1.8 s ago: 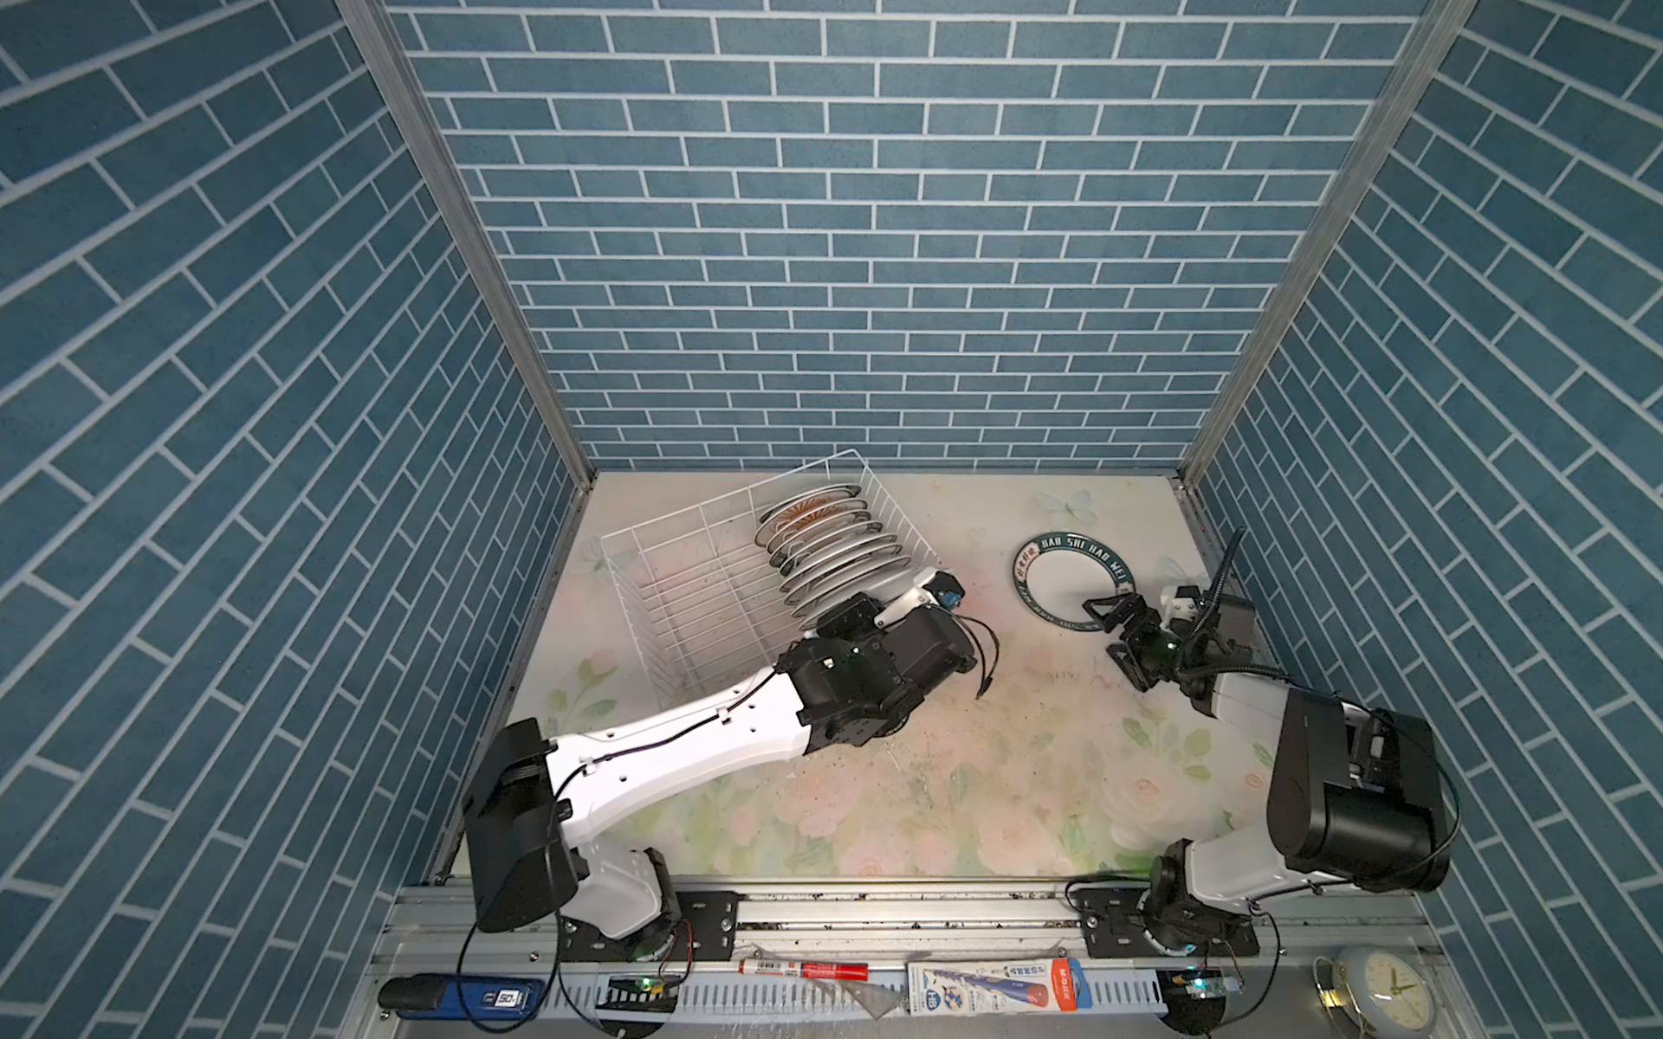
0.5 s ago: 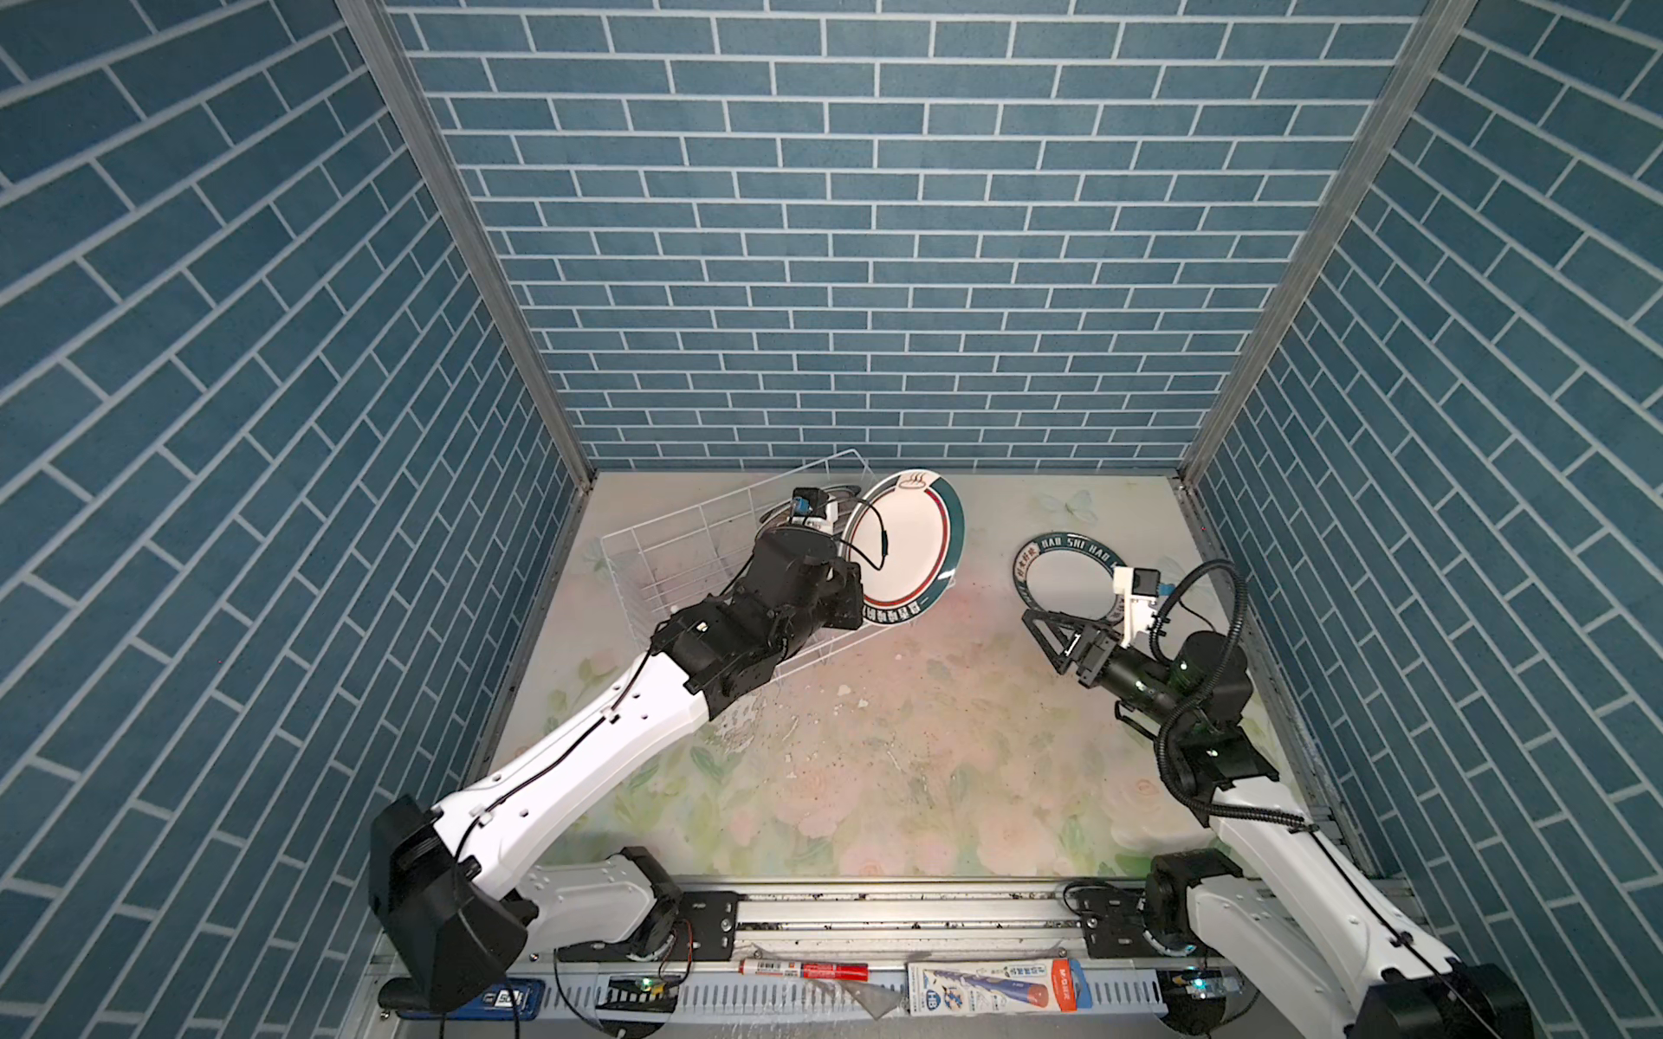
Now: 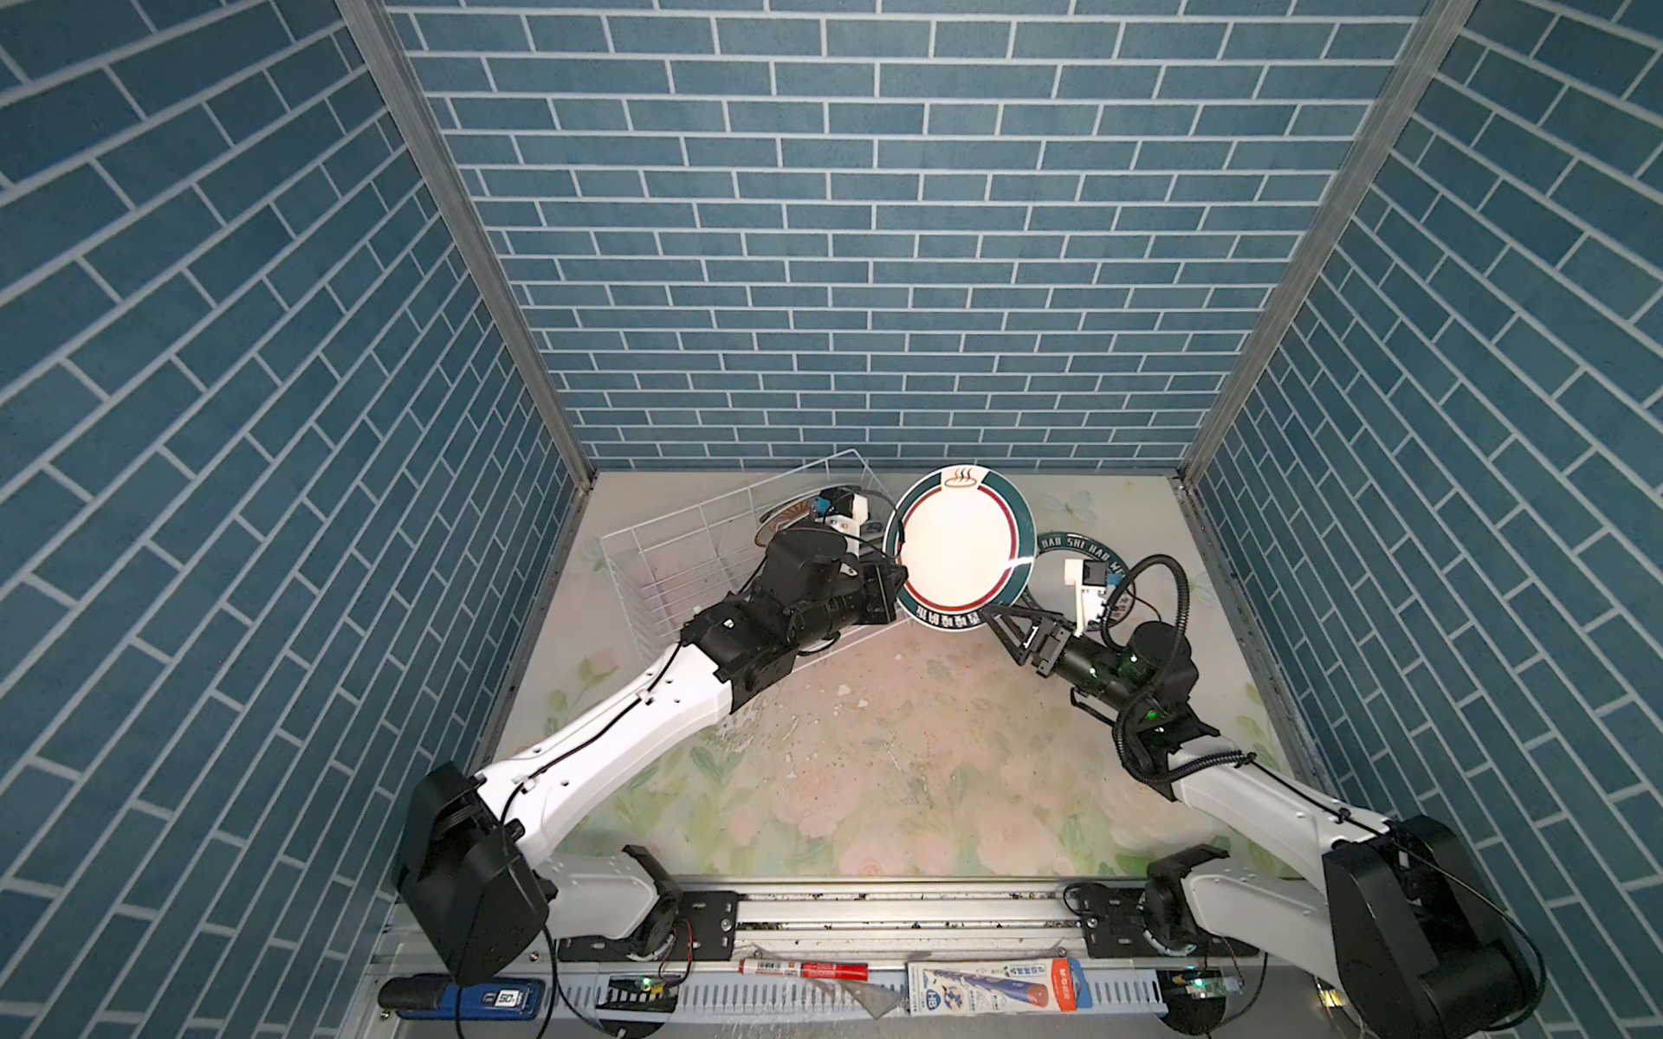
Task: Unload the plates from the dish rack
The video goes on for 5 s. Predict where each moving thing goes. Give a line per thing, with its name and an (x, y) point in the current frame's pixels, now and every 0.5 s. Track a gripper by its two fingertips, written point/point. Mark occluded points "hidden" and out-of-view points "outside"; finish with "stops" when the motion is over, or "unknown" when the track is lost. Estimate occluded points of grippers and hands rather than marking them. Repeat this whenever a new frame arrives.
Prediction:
plate with green and red rim: (959, 548) (977, 553) (990, 556) (1036, 543) (1117, 544) (1128, 573) (1111, 579) (1101, 581) (1093, 584) (1085, 582) (1076, 580)
robot's left gripper: (903, 572)/(906, 572) (925, 585)/(928, 585) (932, 582)/(934, 582) (873, 566)/(902, 562) (750, 576)/(814, 573) (731, 588)/(804, 588) (715, 584)/(791, 583) (713, 585)/(789, 593) stops
robot's right gripper: (989, 608)/(1001, 608) (993, 597)/(997, 597) (1005, 591)/(1006, 591) (1040, 573)/(1043, 573) (1137, 586)/(1140, 588) (1142, 600)/(1145, 604) (1121, 598)/(1123, 602) (1115, 604)/(1118, 610) (1114, 595)/(1125, 616) (1103, 602)/(1130, 631) (1091, 601)/(1128, 627)

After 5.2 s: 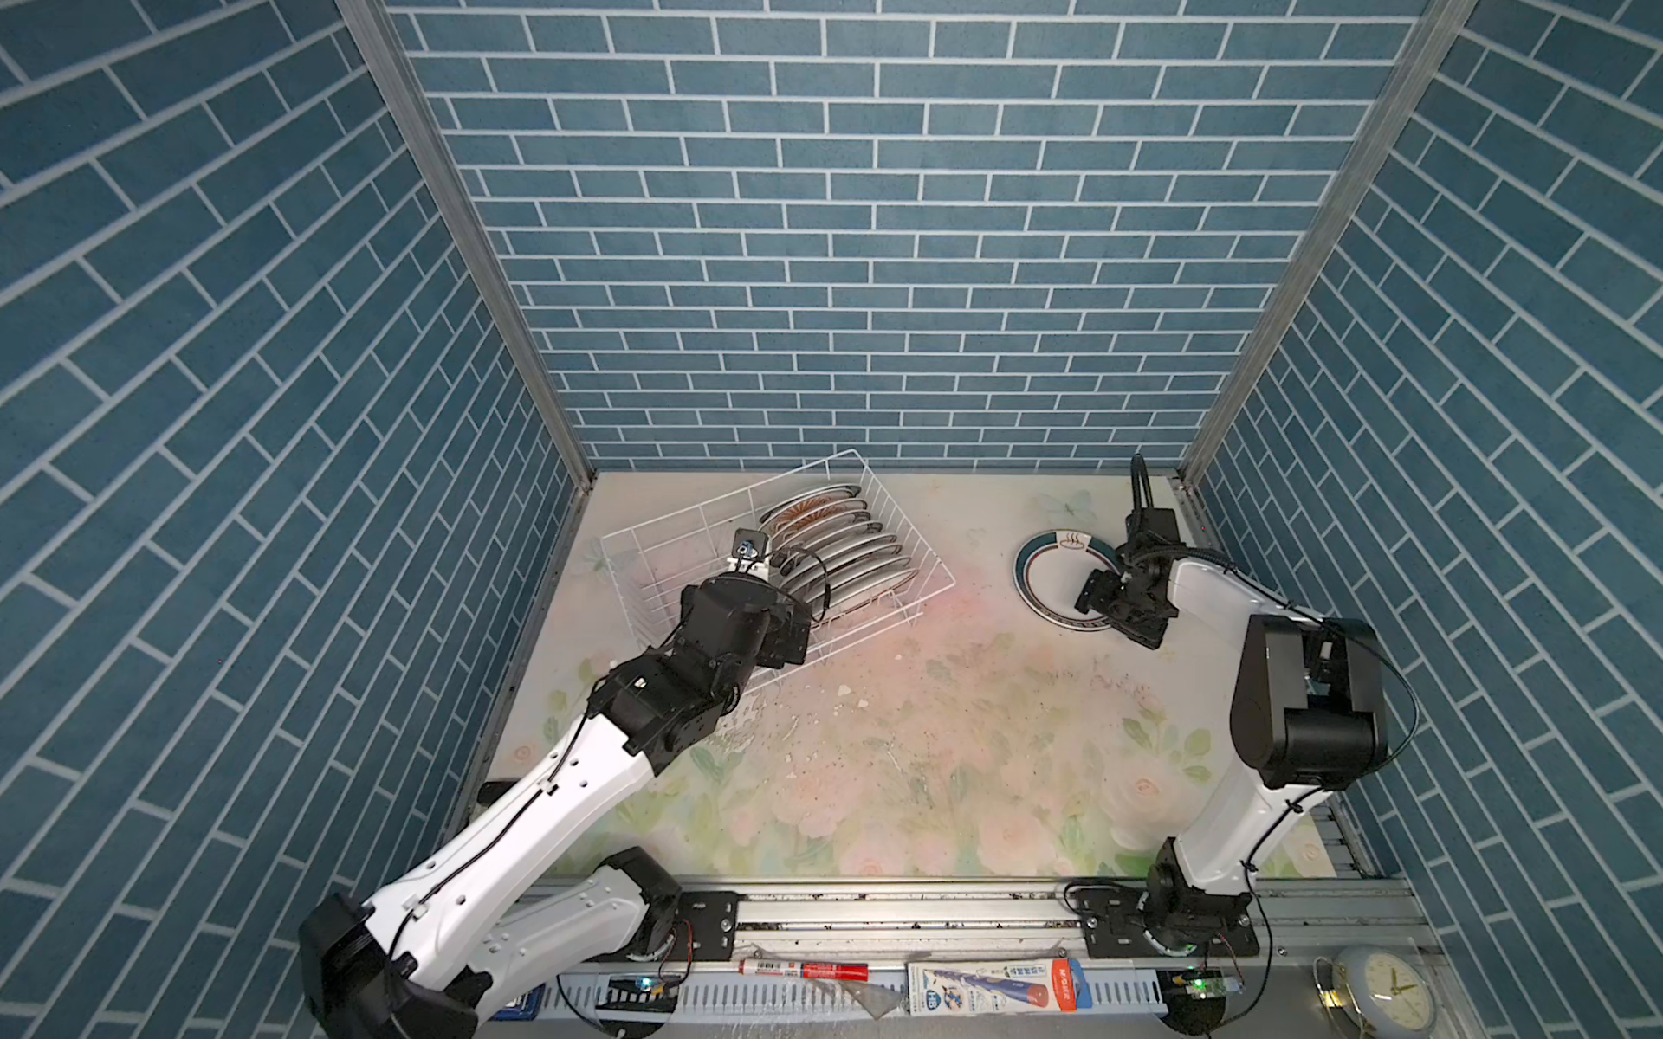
white plate with red characters: (855, 590) (855, 590) (855, 590) (855, 590) (855, 590) (855, 590) (855, 590) (855, 588) (857, 585) (865, 587) (904, 605)
robot's left gripper: (725, 590)/(799, 603) (774, 589)/(842, 617) (824, 590)/(880, 631) (839, 597)/(873, 627) (838, 593)/(865, 616) (836, 591)/(856, 609) (836, 588)/(846, 597) (840, 589)/(844, 592) (838, 590)/(841, 592) (838, 590)/(841, 592) (863, 605)/(866, 609)

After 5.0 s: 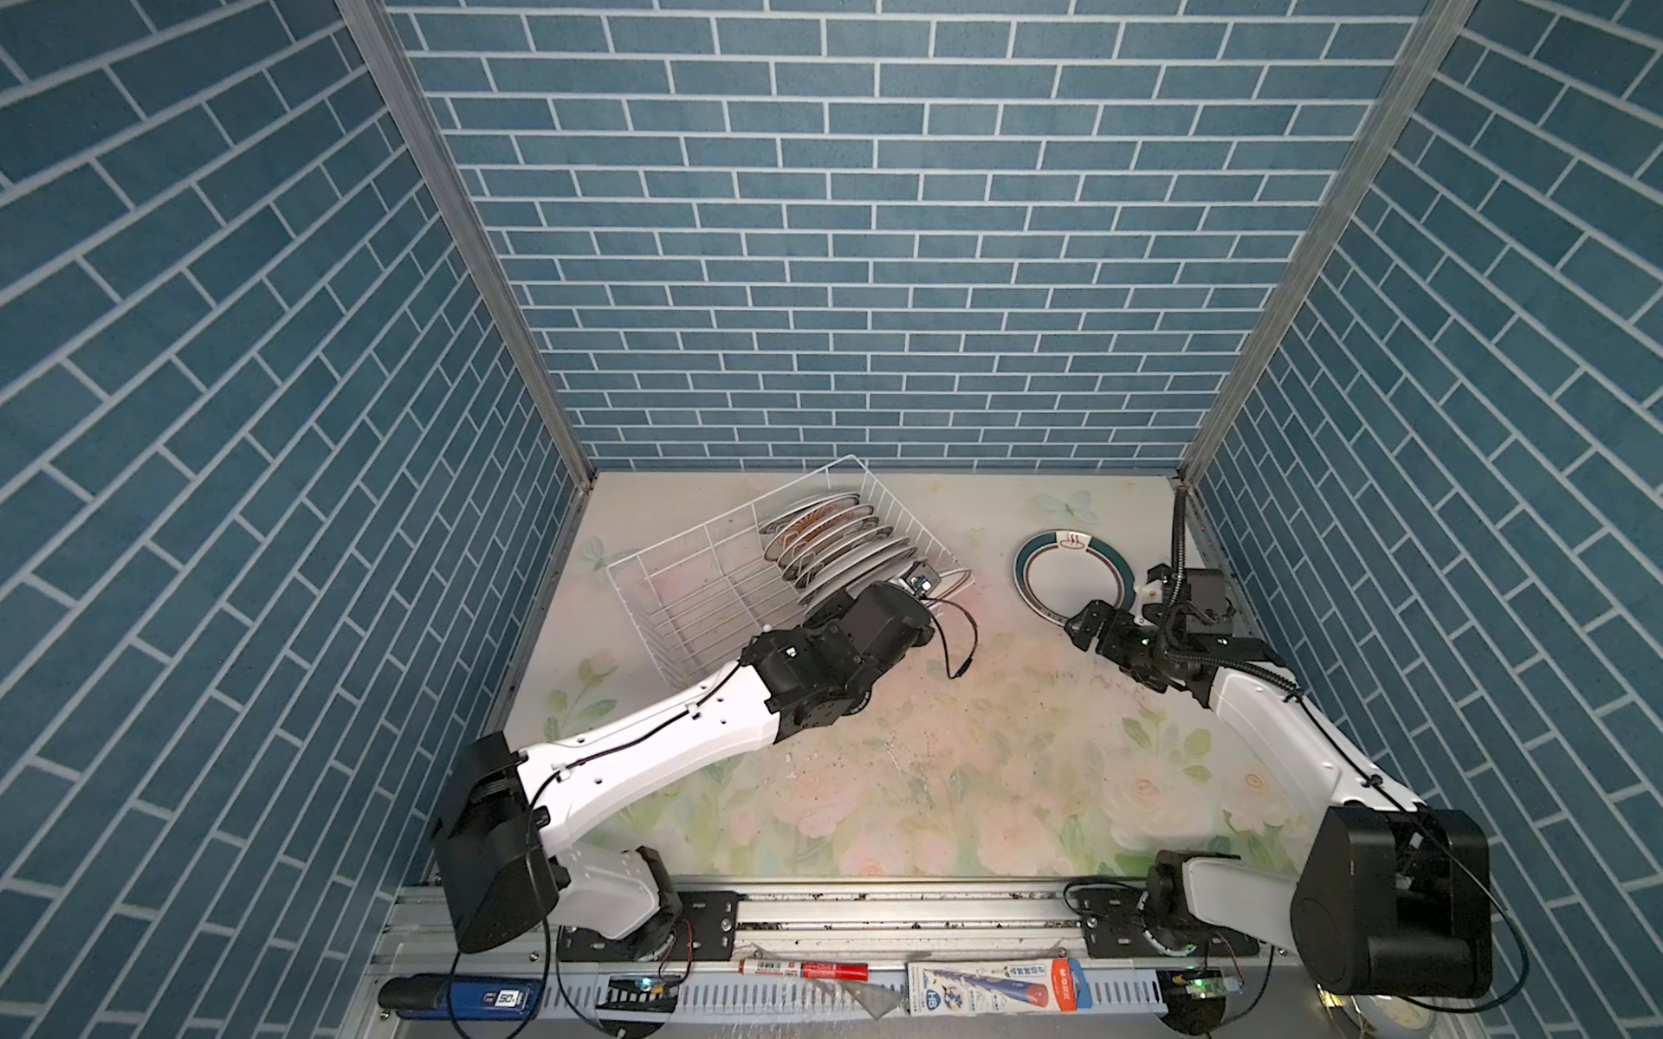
white plate with red characters: (904, 605) (909, 603) (940, 590) (971, 577) (1000, 567) (1018, 568) (1029, 561) (1023, 554) (1082, 541) (1124, 558) (1124, 574)
robot's left gripper: (863, 605)/(866, 609) (863, 604)/(867, 607) (863, 581)/(867, 583) (907, 589)/(912, 590) (954, 598)/(958, 599) (970, 597)/(974, 597) (982, 587)/(985, 586) (948, 592)/(975, 587) (877, 572)/(917, 577) (801, 580)/(848, 588) (772, 577)/(832, 590)
robot's right gripper: (1069, 623)/(1119, 653) (1071, 623)/(1120, 652) (1066, 619)/(1110, 641) (1053, 613)/(1074, 622) (1045, 604)/(1054, 608) (1042, 593)/(1044, 596) (1051, 587)/(1051, 588) (1049, 587)/(1050, 587) (1117, 552)/(1119, 554) (1155, 583)/(1159, 585) (1153, 587)/(1157, 590)

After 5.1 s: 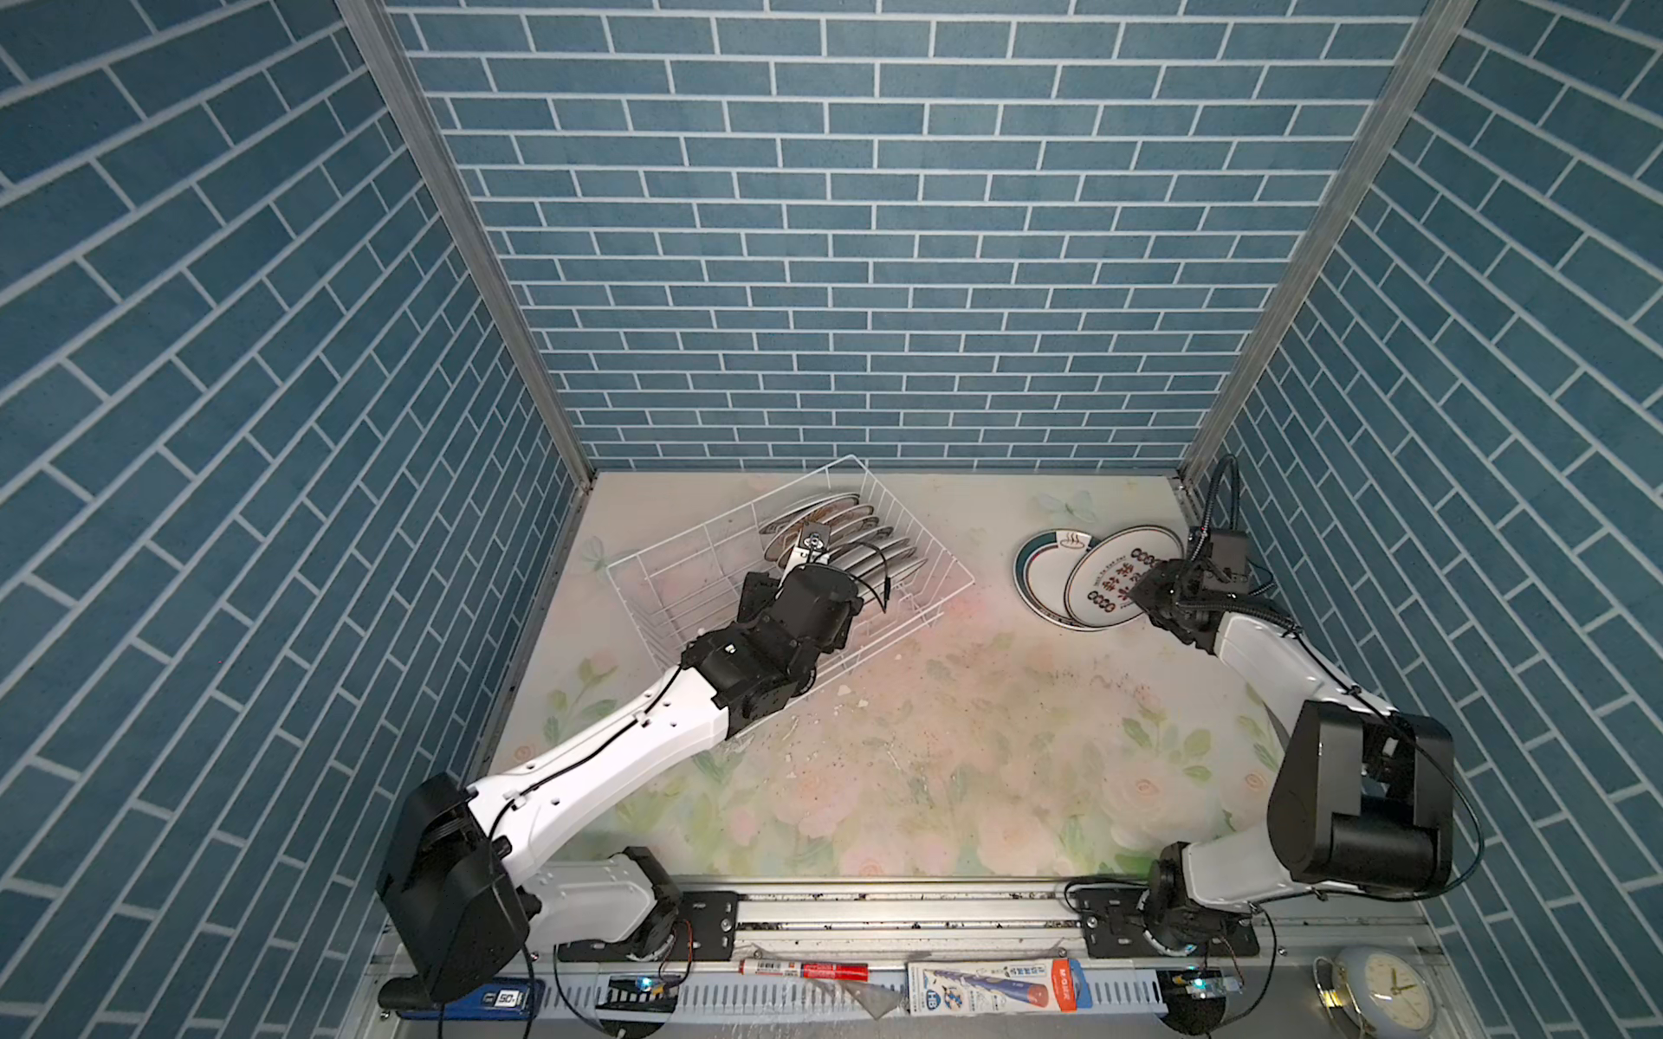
white plate with red characters: (1123, 577) (1109, 580) (1096, 580) (1084, 577) stops
robot's left gripper: (770, 577)/(832, 591) (764, 577)/(835, 593) (771, 579)/(841, 597) (769, 577)/(841, 594) (771, 577)/(843, 596) (793, 587)/(858, 616) (848, 581)/(904, 618) (861, 580)/(902, 614) (857, 579)/(887, 606) (856, 584)/(876, 604) (857, 583)/(870, 596)
robot's right gripper: (1149, 589)/(1152, 592) (1136, 586)/(1138, 589) (1123, 594)/(1135, 610) (1122, 591)/(1141, 612) (1108, 592)/(1141, 618) (1115, 598)/(1167, 635) (1111, 597)/(1162, 634) stops

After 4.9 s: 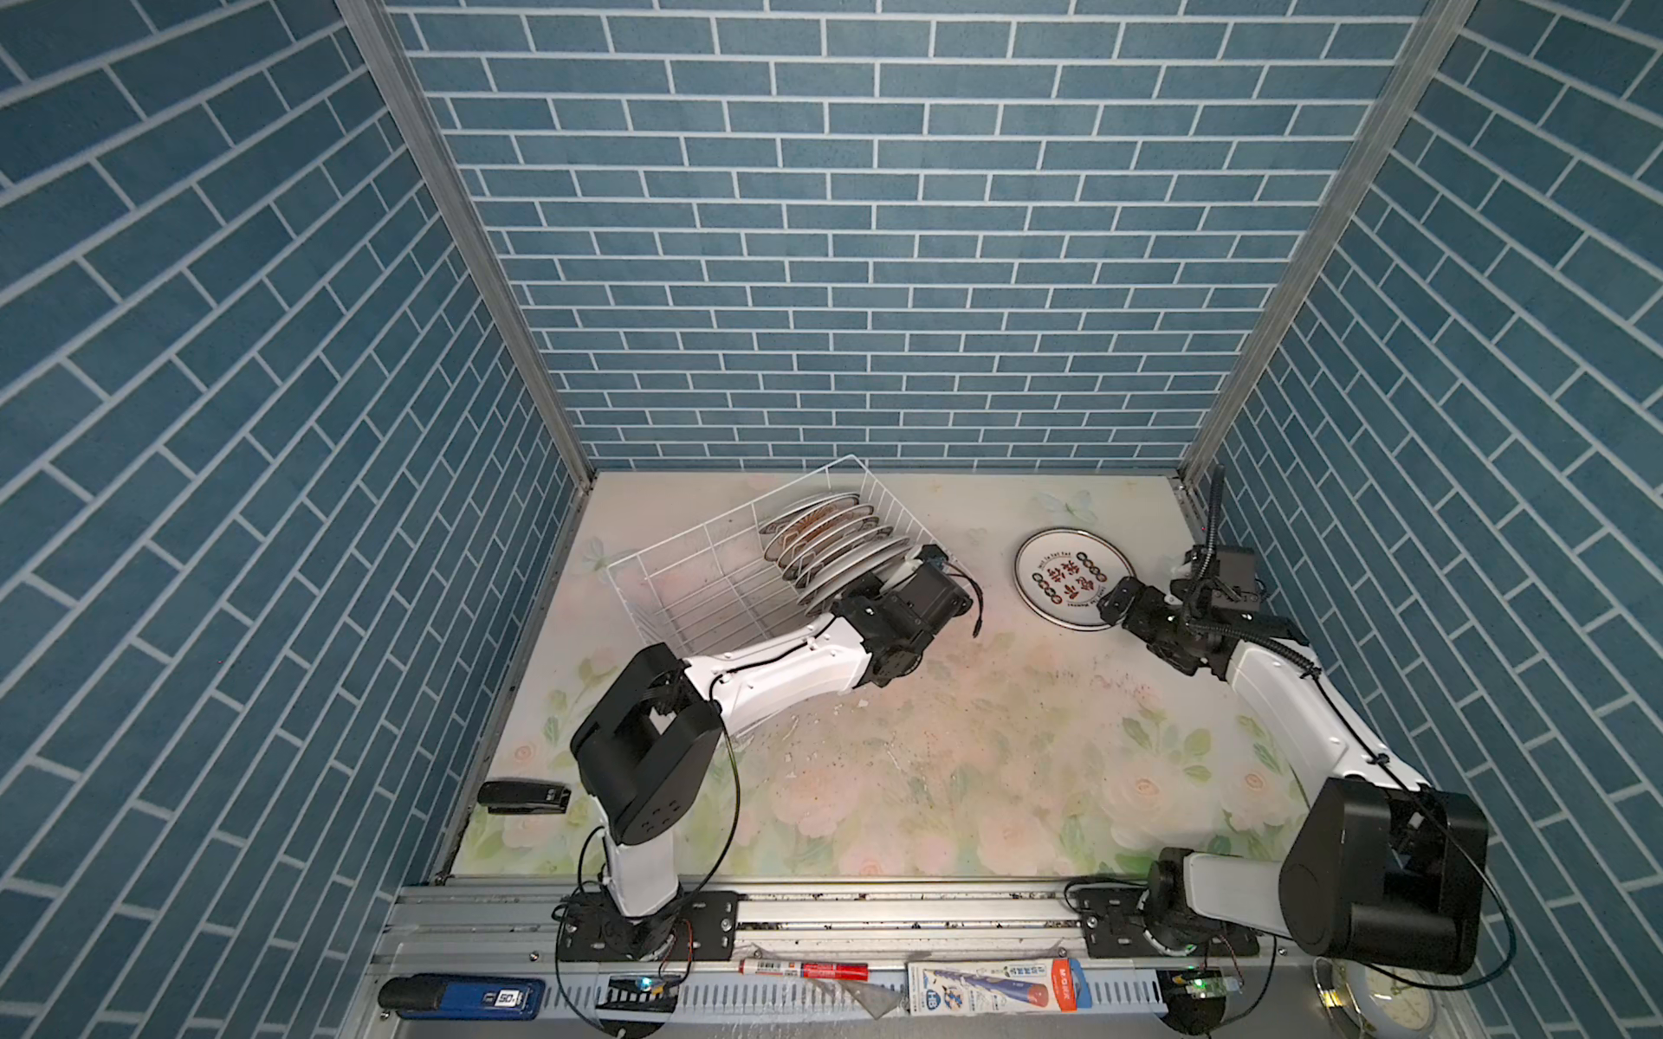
white plate with black flower outline: (857, 577) (857, 577) (859, 577) (861, 577) (866, 578) (889, 576) (915, 572) (933, 563) (948, 557) (971, 558) (981, 554)
robot's left gripper: (857, 584)/(871, 598) (856, 582)/(862, 588) (858, 584)/(861, 588) (858, 587)/(861, 590) (864, 580)/(867, 584) (893, 602)/(897, 606) (886, 586)/(891, 589) (863, 573)/(868, 574) (903, 581)/(908, 581) (927, 588)/(930, 587) (938, 571)/(942, 571)
robot's right gripper: (1104, 601)/(1154, 636) (1102, 600)/(1151, 635) (1100, 600)/(1149, 635) (1098, 598)/(1146, 633) (1097, 597)/(1145, 632) (1096, 597)/(1144, 632) (1086, 594)/(1127, 623) (1034, 602)/(1055, 611) (994, 604)/(1011, 605) (995, 590)/(1002, 592) (1008, 580)/(1009, 581)

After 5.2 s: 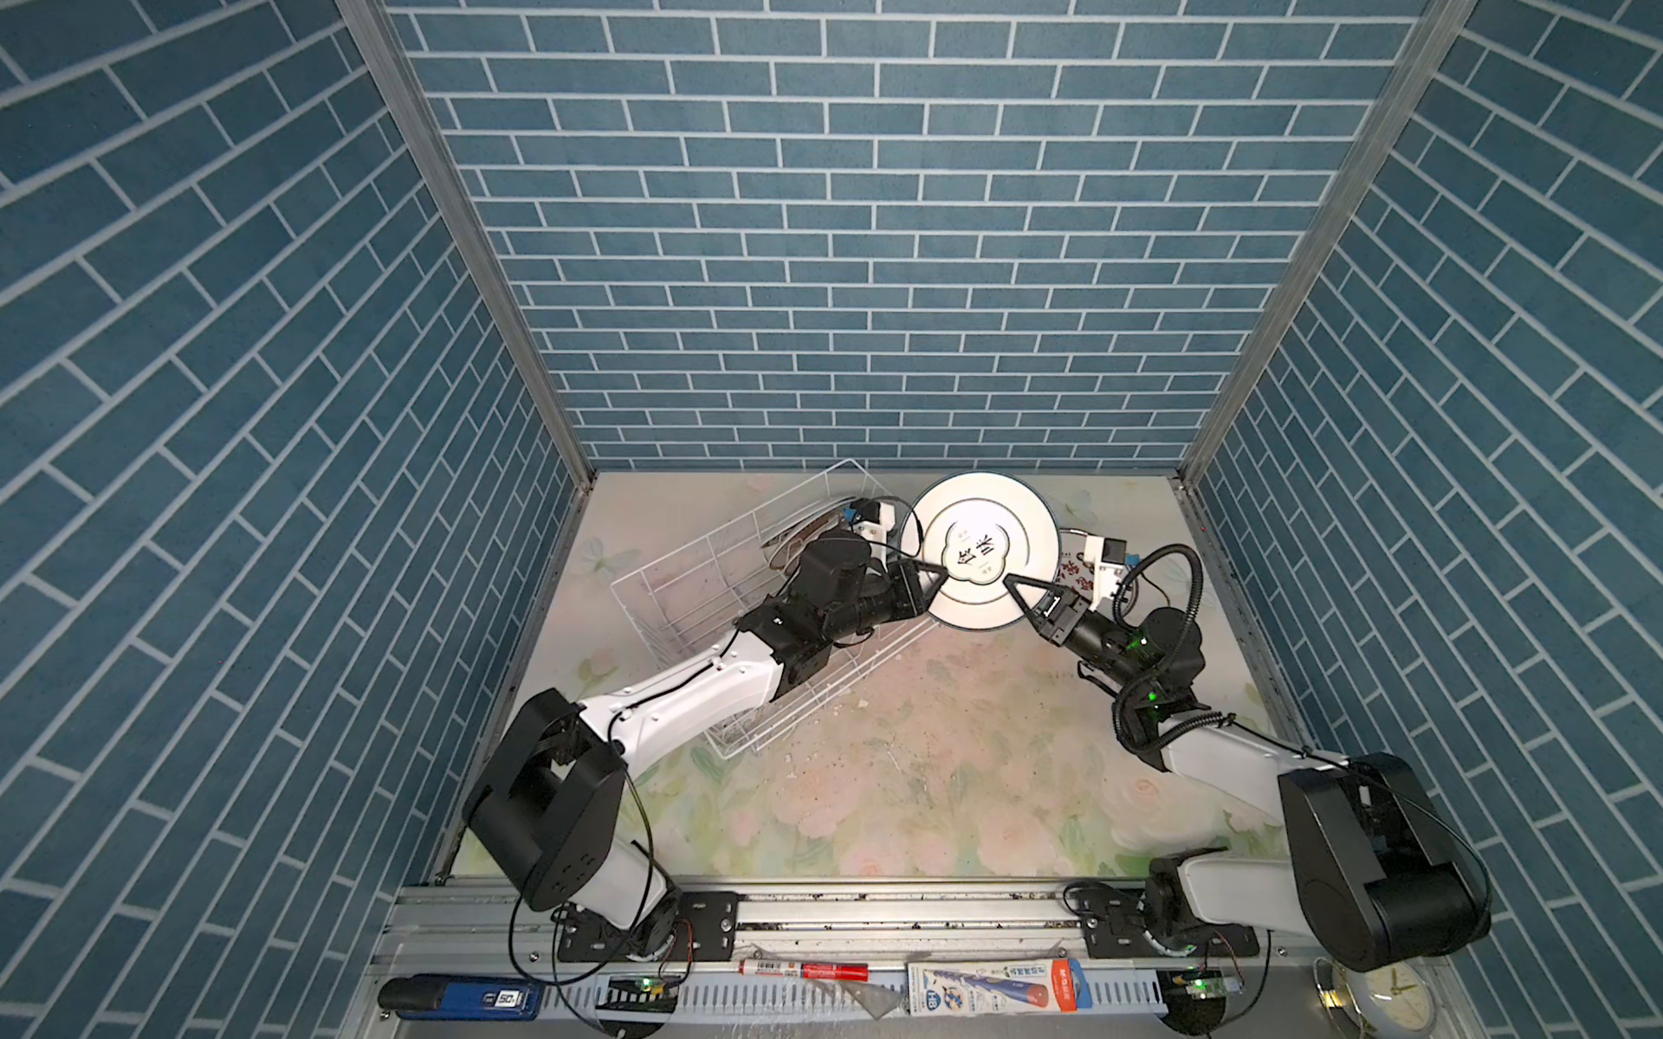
white plate with black flower outline: (982, 551) (1024, 527) (1106, 510) (1149, 562) (1130, 562) (1112, 561) (1100, 567) (1091, 570) (1083, 572) stops
robot's left gripper: (935, 576)/(948, 573) (901, 565)/(939, 566) (809, 564)/(877, 571) (769, 572)/(841, 577) (743, 584)/(816, 584) (741, 580)/(814, 583) (734, 572)/(808, 579) (728, 575)/(802, 583) (733, 576)/(807, 585) (737, 573)/(812, 584) (761, 580)/(830, 601)
robot's right gripper: (1009, 578)/(1009, 579) (1051, 550)/(1052, 550) (1150, 540)/(1154, 542) (1178, 581)/(1182, 584) (1157, 584)/(1160, 587) (1135, 578)/(1137, 582) (1127, 587)/(1129, 590) (1120, 589)/(1132, 605) (1118, 605)/(1136, 625) (1099, 600)/(1122, 617) (1096, 590)/(1142, 620)

